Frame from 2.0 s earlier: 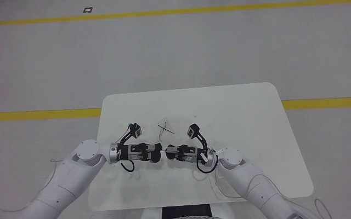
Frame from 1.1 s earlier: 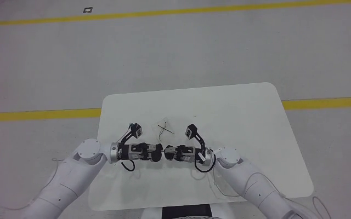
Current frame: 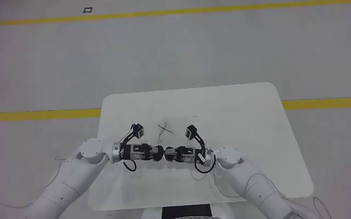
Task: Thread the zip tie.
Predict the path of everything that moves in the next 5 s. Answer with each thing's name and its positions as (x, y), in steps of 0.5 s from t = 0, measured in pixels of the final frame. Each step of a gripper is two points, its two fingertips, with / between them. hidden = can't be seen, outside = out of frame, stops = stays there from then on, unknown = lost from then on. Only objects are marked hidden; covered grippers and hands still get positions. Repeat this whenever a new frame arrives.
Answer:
black zip tie: (159, 152) (158, 152) (152, 148) (145, 140) (130, 132) (127, 130) stops
left gripper: (163, 148)/(163, 155) (163, 152)/(163, 154) (158, 147)/(158, 149) (150, 139)/(150, 141) (136, 131)/(136, 132) (133, 129)/(133, 131) stops
right gripper: (164, 152)/(165, 154) (164, 152)/(165, 154) (171, 144)/(170, 156) (172, 143)/(171, 156) (170, 142)/(170, 155) (165, 143)/(168, 149) (159, 143)/(165, 142) (156, 143)/(164, 139) (155, 142)/(163, 136) (152, 143)/(159, 137) (151, 145)/(157, 138)

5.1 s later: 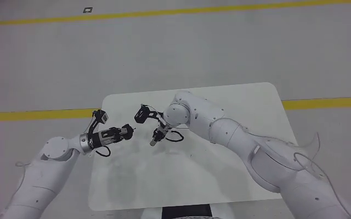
right gripper: (151, 145)/(157, 139) (149, 148)/(155, 141) (152, 145)/(157, 139) (156, 142)/(160, 136) (159, 139)/(163, 133) (161, 139)/(164, 133) (161, 138)/(164, 132) (159, 140)/(163, 134) (157, 143)/(161, 136) stops

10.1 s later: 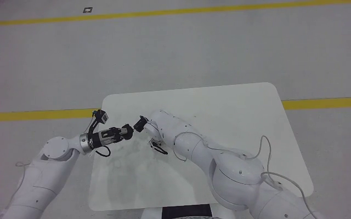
right gripper: (152, 147)/(157, 140) (153, 147)/(158, 140) (152, 147)/(158, 140) (153, 146)/(157, 141) (154, 144)/(156, 142) (155, 143)/(156, 142) (156, 143)/(158, 142) (157, 142)/(158, 140) (155, 139)/(156, 138) (154, 133)/(155, 132) (152, 125)/(153, 124)

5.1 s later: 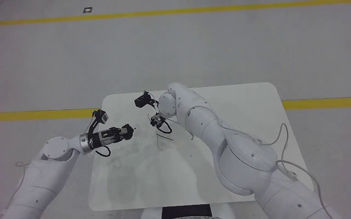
black zip tie: (127, 130) (127, 130) (127, 130) (127, 130) (127, 130) (127, 130) (127, 130) (127, 130) (128, 130) (133, 131) (138, 132)
curved black zip tie: (150, 120) (150, 114) (148, 108) (147, 112) (155, 107) (155, 110) (153, 112) (154, 113) (154, 121) (153, 117) (152, 114)
left gripper: (133, 129)/(133, 131) (133, 129)/(133, 131) (133, 129)/(133, 131) (133, 129)/(133, 131) (133, 129)/(133, 131) (133, 129)/(133, 131) (133, 129)/(133, 131) (133, 129)/(133, 131) (134, 129)/(134, 131) (138, 129)/(139, 131) (143, 130)/(144, 131)
right gripper: (152, 124)/(153, 123) (151, 118)/(152, 117) (148, 113)/(149, 112) (148, 114)/(149, 114) (156, 109)/(156, 111) (156, 112)/(156, 114) (154, 115)/(154, 116) (155, 116)/(155, 118) (155, 124)/(155, 126) (154, 120)/(154, 122) (153, 117)/(152, 118)

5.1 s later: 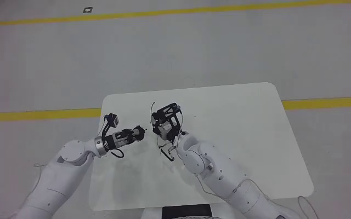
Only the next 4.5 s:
curved black zip tie: (151, 113) (152, 115) (151, 117) (149, 118) stops

